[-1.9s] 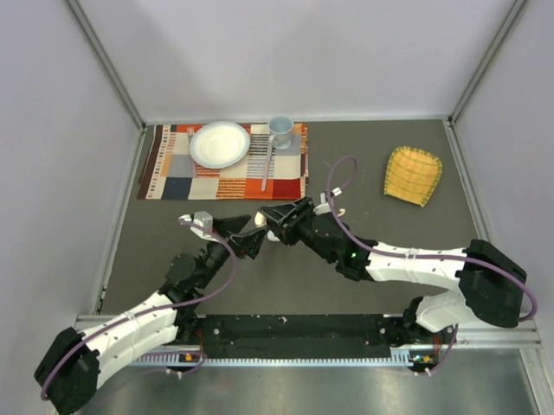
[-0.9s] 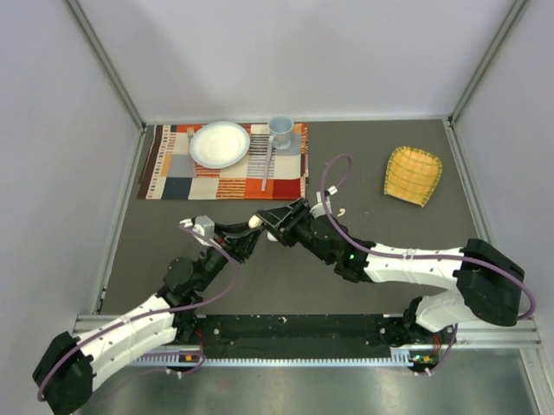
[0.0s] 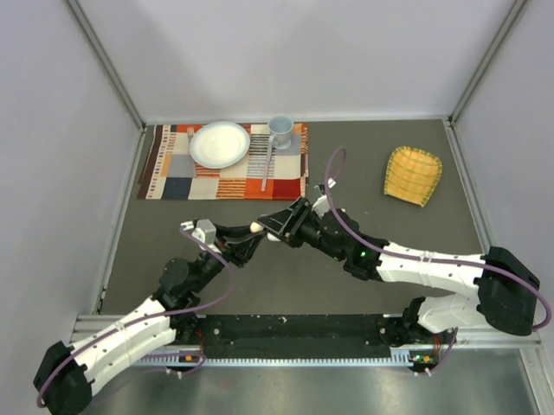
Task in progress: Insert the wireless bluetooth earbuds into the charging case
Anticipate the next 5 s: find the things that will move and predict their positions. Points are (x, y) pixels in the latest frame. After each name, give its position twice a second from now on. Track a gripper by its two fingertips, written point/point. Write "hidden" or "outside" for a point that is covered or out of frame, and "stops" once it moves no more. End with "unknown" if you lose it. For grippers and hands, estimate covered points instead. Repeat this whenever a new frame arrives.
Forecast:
cream charging case: (257, 227) (254, 232) (253, 230) (252, 230) (252, 233) (252, 239) (254, 242) (257, 243) (258, 244) stops
robot's left gripper: (260, 225)/(265, 230) (253, 219)/(267, 233) (258, 222)/(265, 231) (260, 224)/(264, 229) (260, 228)/(265, 234) (260, 233)/(264, 242) (263, 234)/(267, 243) (268, 237)/(272, 245) (268, 239)/(272, 248) (272, 248)/(274, 258) (268, 245)/(271, 254)
robot's right gripper: (258, 221)/(263, 226) (254, 226)/(257, 233) (254, 224)/(256, 232) (253, 224)/(254, 232) (259, 221)/(267, 231) (268, 228)/(286, 215) (268, 251)/(281, 231) (264, 245)/(280, 227) (263, 246)/(279, 228) (261, 236)/(277, 220) (266, 225)/(283, 208)

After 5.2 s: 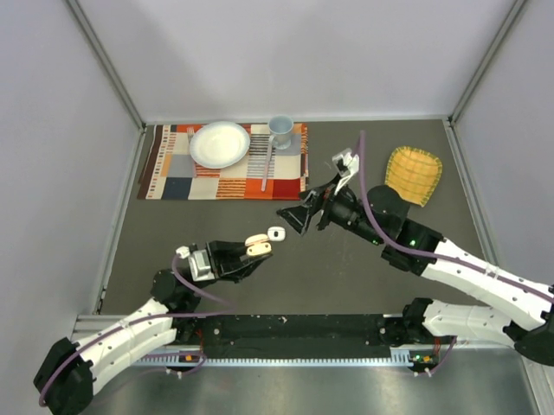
cream earbud: hidden (341, 212) (341, 212) (341, 212) (341, 212) (341, 212) (341, 212) (341, 212) (340, 214) (331, 205) (324, 193)
robot's left gripper: (268, 243)/(271, 252) (263, 244)/(266, 253) (261, 242)/(265, 251) (260, 241)/(264, 249) stops
robot's right gripper: (277, 208)/(299, 193) (332, 190)/(359, 197) (337, 207)/(354, 214) (339, 202)/(352, 212) (340, 204)/(350, 211) (340, 206)/(348, 212) (342, 208)/(347, 212) (343, 210)/(346, 211) (339, 210)/(341, 211) (338, 193)/(339, 194) (328, 184)/(330, 184)

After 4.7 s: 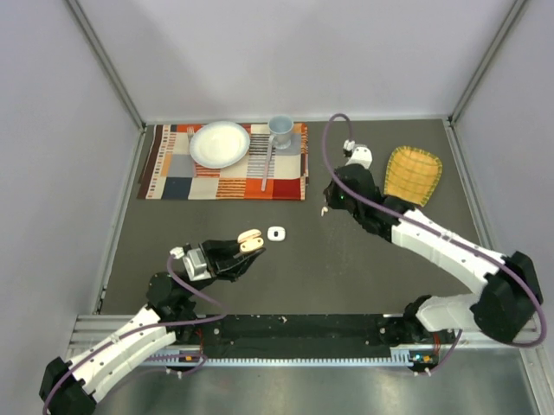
cream earbud: (325, 200) (317, 196) (291, 210) (267, 225) (257, 233) stops
robot's right gripper: (328, 191)/(330, 191) (320, 185)/(322, 184) (294, 202)/(295, 200) (266, 223)/(268, 221) (257, 233)/(258, 231) stops

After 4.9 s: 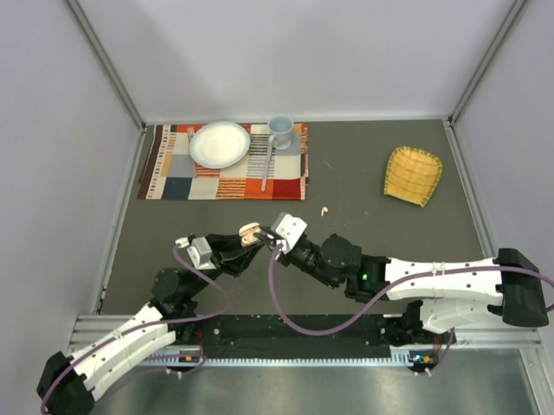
cream charging case: (250, 234) (250, 233) (248, 231) (245, 230) (245, 230) (244, 230) (244, 230) (242, 230) stops
cream earbud: (257, 232) (257, 233) (255, 232) (252, 231) (251, 231) (250, 231) (250, 231) (248, 231) stops
robot's left gripper: (259, 232)/(264, 239) (259, 231)/(263, 238) (256, 229)/(261, 236) (254, 228)/(259, 235) (253, 228)/(258, 235) (253, 228)/(258, 235) (253, 228)/(258, 235) (250, 228)/(255, 234) stops
robot's right gripper: (257, 230)/(258, 228) (256, 232)/(258, 228) (249, 234)/(271, 211) (266, 217)/(293, 198) (259, 229)/(280, 213) (254, 230)/(274, 214) (257, 224)/(281, 205) (318, 175)/(345, 180) (319, 202)/(341, 211) (319, 200)/(343, 215) (320, 203)/(332, 211)

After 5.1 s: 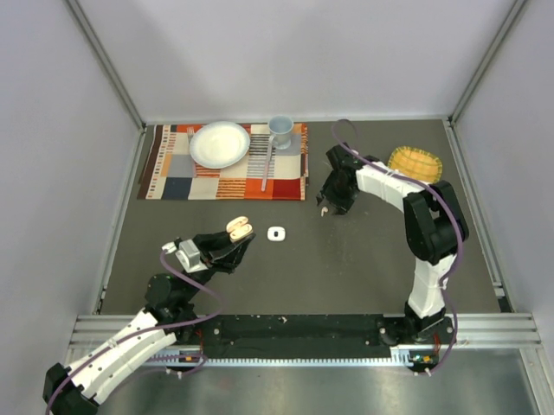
cream earbud: (324, 211) (324, 211) (324, 211) (324, 211) (324, 211) (324, 212) (325, 215) (312, 200) (300, 198) (280, 211) (255, 226)
robot's right gripper: (320, 205)/(332, 213) (323, 206)/(331, 211) (323, 206)/(329, 210) (324, 208)/(328, 211) (325, 209)/(327, 210) (324, 209)/(326, 210) (325, 210)/(328, 211) (314, 192)/(317, 193) (301, 190)/(304, 190) (283, 203)/(286, 201) (255, 226)/(257, 223)

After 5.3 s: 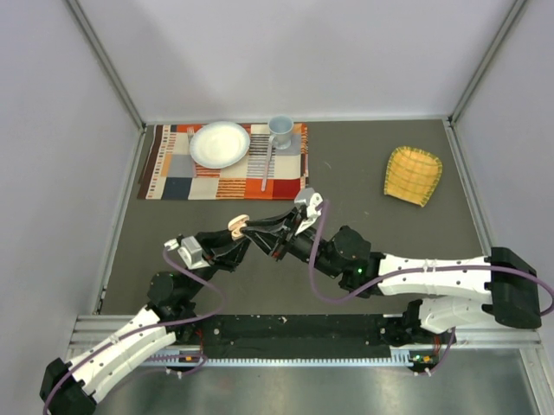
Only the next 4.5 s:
robot's right gripper: (242, 226)/(245, 223) (236, 230)/(238, 227) (237, 226)/(240, 223) (237, 227)/(239, 225) (238, 228)/(240, 226) (238, 228)/(240, 226) (236, 230)/(241, 225) (240, 222)/(249, 215) (250, 214)/(274, 201) (268, 198)/(298, 190)

